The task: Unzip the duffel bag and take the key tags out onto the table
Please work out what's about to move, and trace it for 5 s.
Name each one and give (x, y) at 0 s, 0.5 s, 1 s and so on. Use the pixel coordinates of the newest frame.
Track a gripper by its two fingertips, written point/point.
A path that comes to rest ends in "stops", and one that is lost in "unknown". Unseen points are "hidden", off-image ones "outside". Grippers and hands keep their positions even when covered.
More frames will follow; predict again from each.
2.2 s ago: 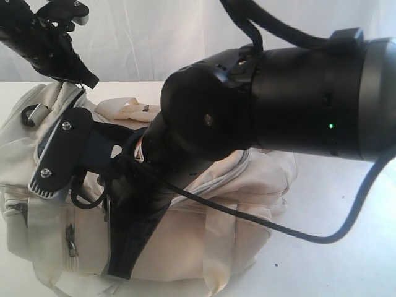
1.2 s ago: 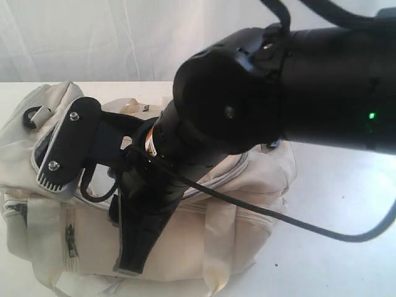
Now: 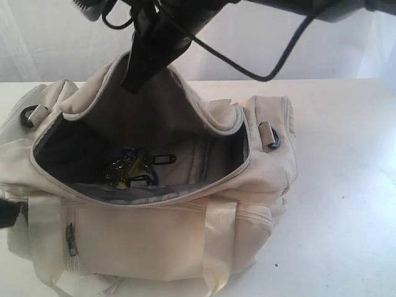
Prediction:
ring of colourful key tags: (131, 169) (131, 169) (131, 169) (131, 169) (131, 169) (131, 169) (131, 170) (127, 159) (122, 140) (134, 102) (219, 72)
robot's left gripper: (16, 210)/(19, 212) (128, 97)/(130, 97) (140, 64)/(142, 64) (117, 84)/(119, 84) (79, 40)/(81, 40) outside outside outside outside outside outside
robot's right gripper: (149, 54)/(150, 52) (162, 20)/(163, 19) (166, 39)/(187, 9) (169, 92)/(169, 91) (156, 115)/(156, 115) (114, 179)/(138, 152) (120, 175)/(146, 150) (138, 177)/(145, 167) (130, 123)/(137, 113) (143, 79)/(152, 69) (230, 32)/(241, 21)

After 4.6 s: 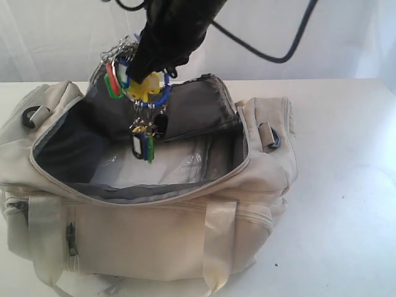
ring of colourful key tags: (137, 93) (239, 67) (339, 147) (324, 198) (319, 223) stops
robot's right gripper: (153, 66)/(163, 56) (260, 34)/(273, 23) (361, 120)/(375, 111) (349, 183)/(362, 177) (327, 204)/(340, 199) (336, 179)/(369, 168) outside outside stops

